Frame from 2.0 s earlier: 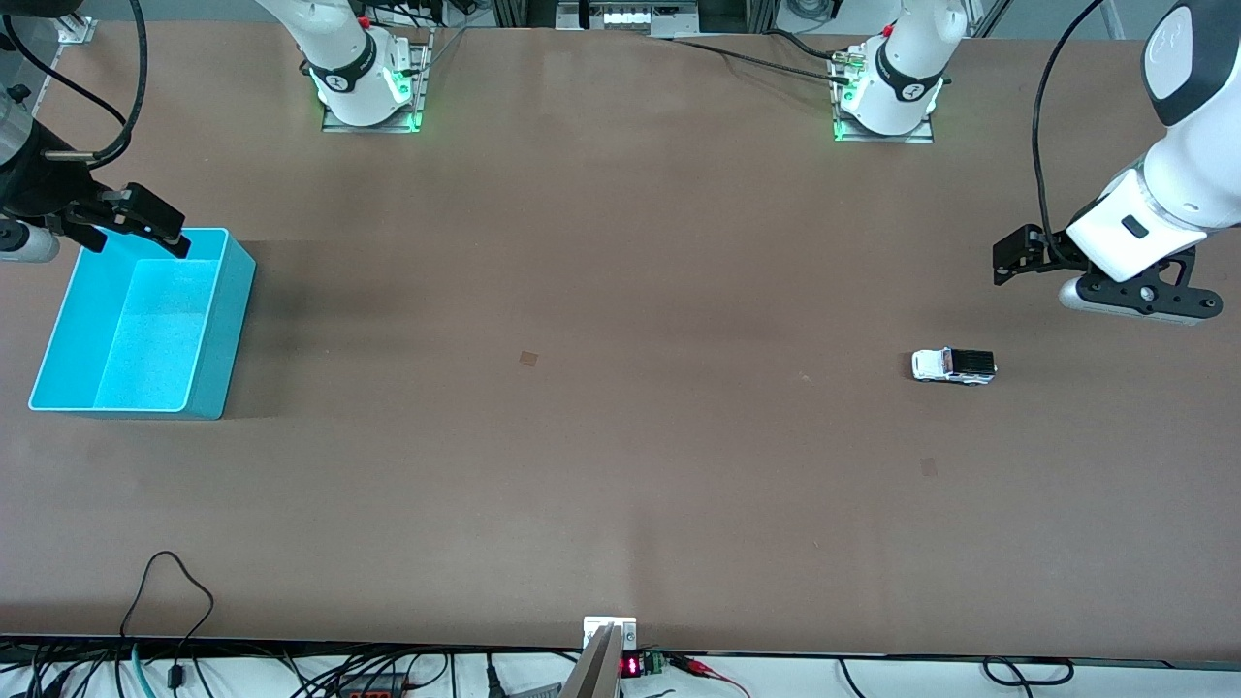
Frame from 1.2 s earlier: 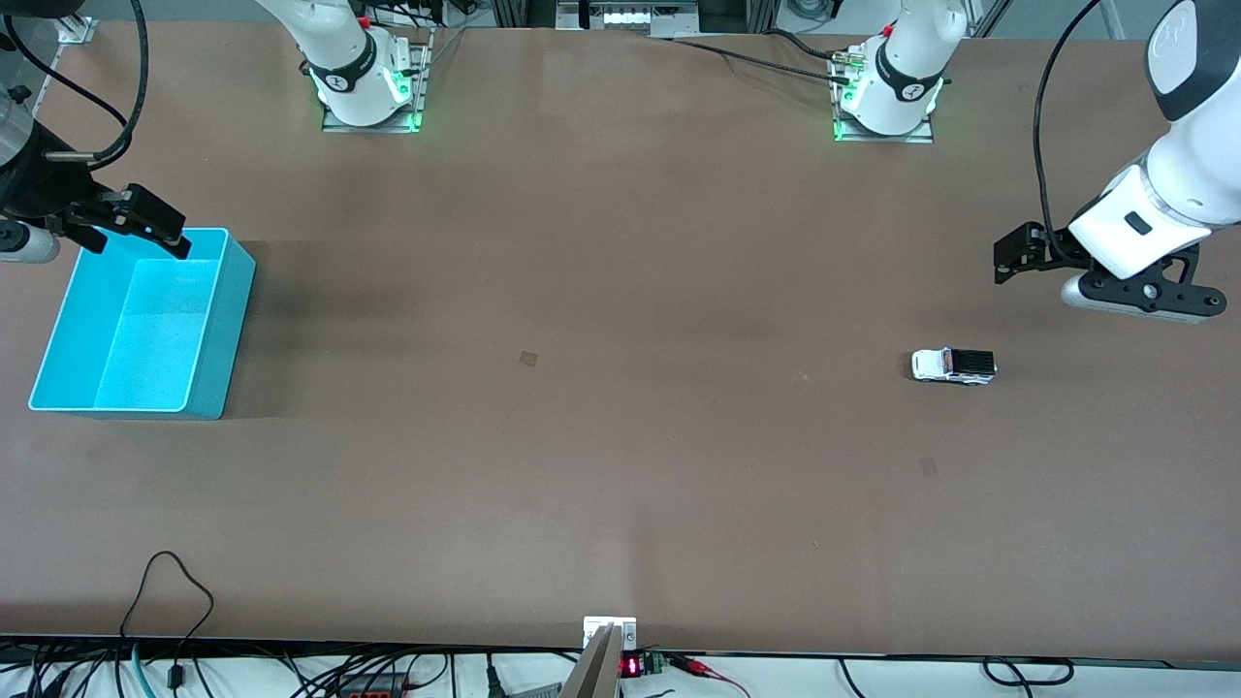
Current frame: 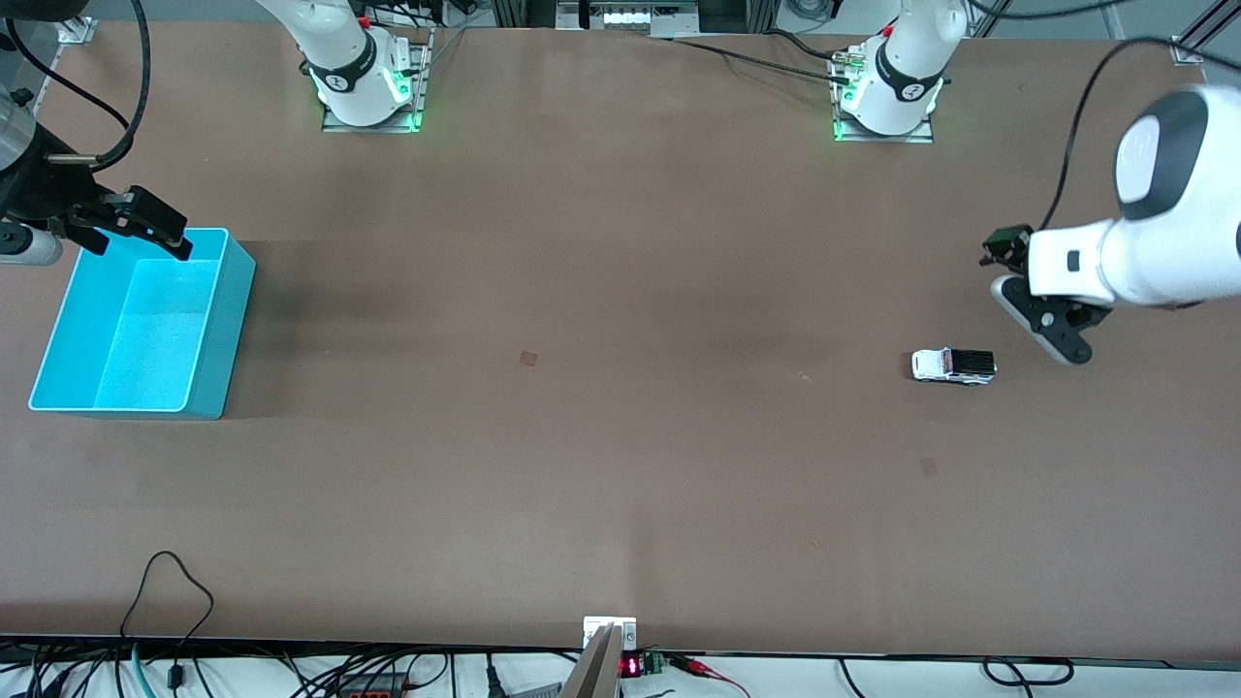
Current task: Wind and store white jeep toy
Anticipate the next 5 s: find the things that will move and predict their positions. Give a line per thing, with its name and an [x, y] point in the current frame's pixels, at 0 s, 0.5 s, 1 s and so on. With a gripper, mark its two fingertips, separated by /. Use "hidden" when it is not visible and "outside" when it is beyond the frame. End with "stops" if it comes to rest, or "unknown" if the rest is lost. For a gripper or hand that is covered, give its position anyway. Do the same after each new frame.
white toy jeep: [954, 364] [954, 364] [954, 364] [954, 364] [954, 364] [954, 364] [970, 364] [1004, 363] [1032, 363] [1045, 363] [1057, 363]
robot's left gripper: [987, 261]/[1032, 307] [985, 311]/[1006, 365] [961, 329]/[973, 379] [957, 336]/[965, 383] [957, 350]/[960, 376] [956, 350]/[960, 376] [969, 350]/[973, 375] [1013, 350]/[1018, 376] [1038, 350]/[1042, 376] [1049, 350]/[1054, 375] [1062, 350]/[1066, 376]

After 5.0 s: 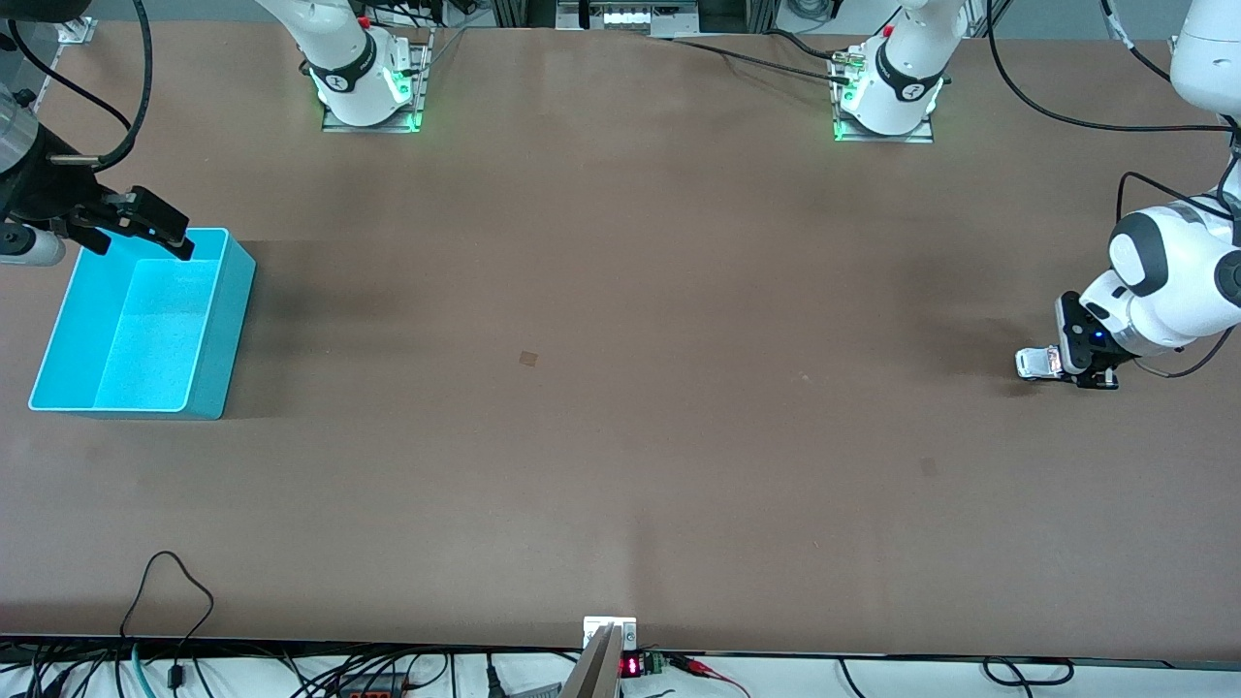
white toy jeep: [1057, 363] [1057, 359] [1053, 359] [1024, 359] [939, 359] [842, 360] [736, 361] [613, 361] [500, 361] [428, 361] [401, 361]
robot's left gripper: [1062, 350]/[1066, 376] [1055, 341]/[1061, 375] [1052, 333]/[1058, 380] [1071, 324]/[1076, 373] [1082, 313]/[1093, 368] [1033, 305]/[1061, 359] [979, 298]/[1029, 341] [955, 288]/[1022, 305] [1012, 298]/[1085, 302] [1005, 277]/[1078, 282] [993, 273]/[1066, 278]

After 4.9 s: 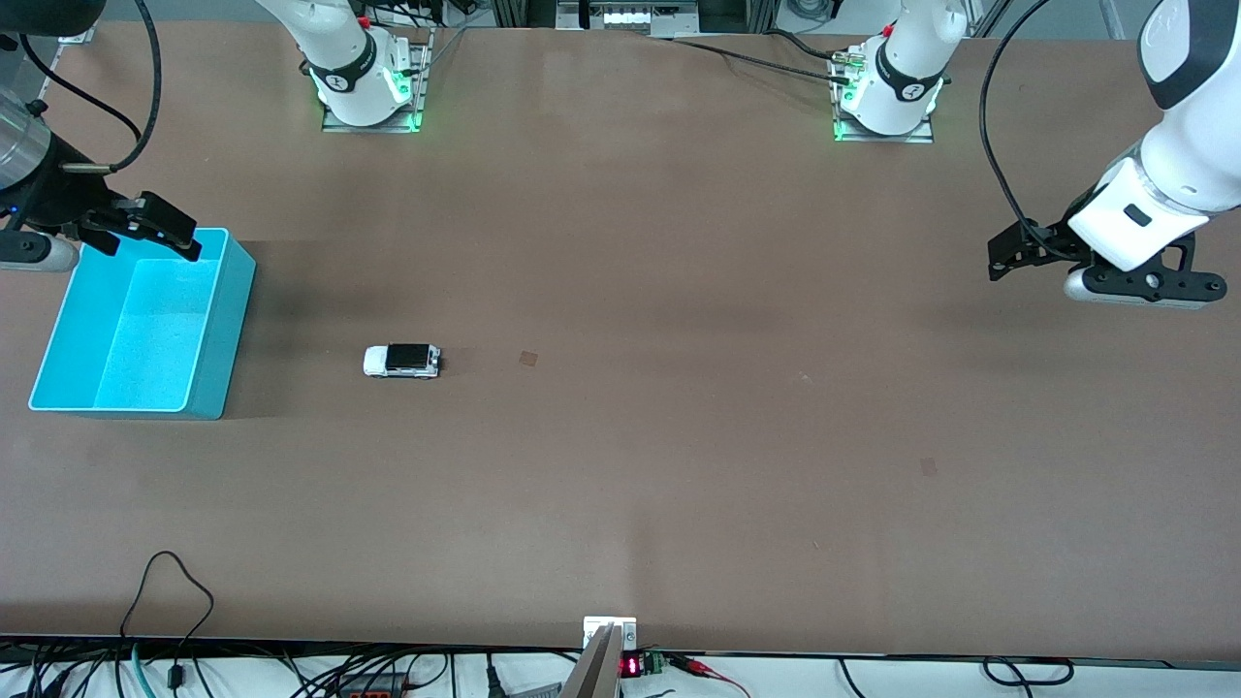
white toy jeep: [401, 361] [401, 361] [401, 361] [401, 361] [401, 361] [401, 361] [360, 370] [315, 380] [253, 356] [185, 322] [164, 305]
robot's right gripper: [118, 248]/[193, 254] [168, 274]/[238, 268] [264, 306]/[318, 269] [353, 350]/[381, 302] [386, 376]/[406, 329] [395, 384]/[415, 338] [401, 380]/[412, 355] [331, 396]/[349, 369] [235, 365]/[265, 345] [154, 335]/[189, 328] [125, 307]/[157, 307]

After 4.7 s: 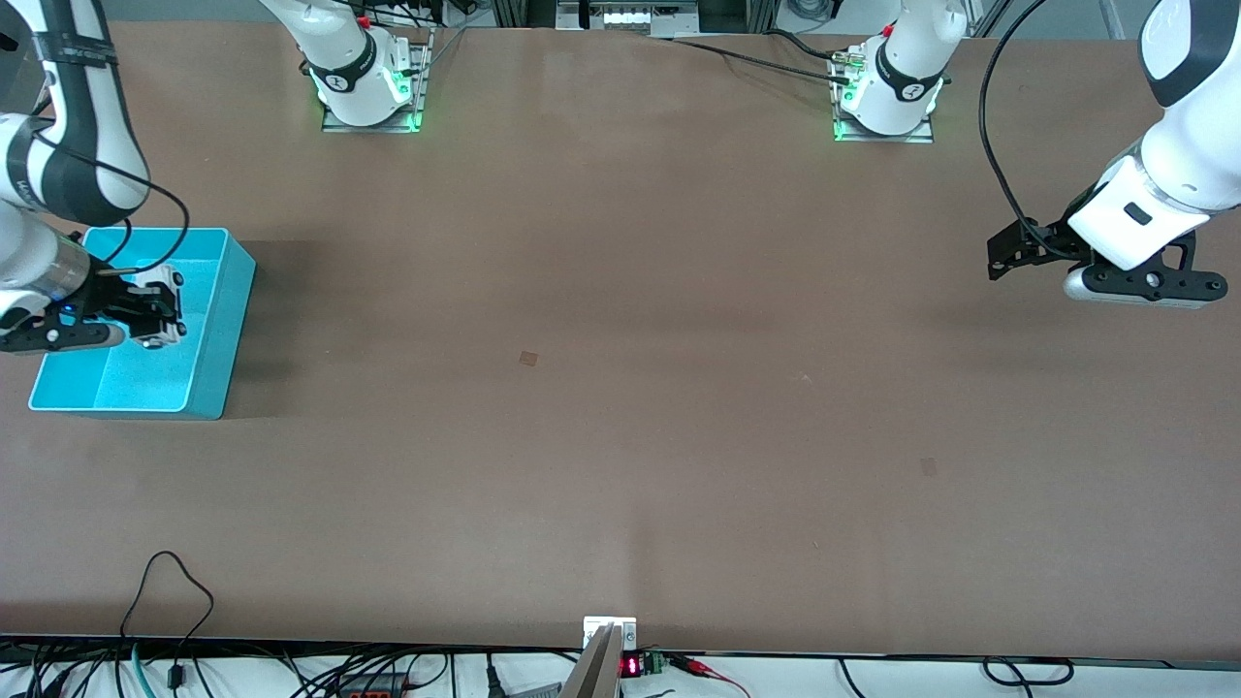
white toy jeep: [157, 308] [168, 303] [179, 299] stops
robot's right gripper: [135, 319]/[170, 317] [138, 306]/[169, 306] [161, 306]/[189, 308] [167, 307]/[197, 308] [112, 310]/[169, 308] [89, 299]/[155, 287] [111, 286]/[185, 276] [107, 266]/[182, 259] [84, 246]/[165, 240] [64, 238]/[148, 232] [80, 241]/[160, 246]

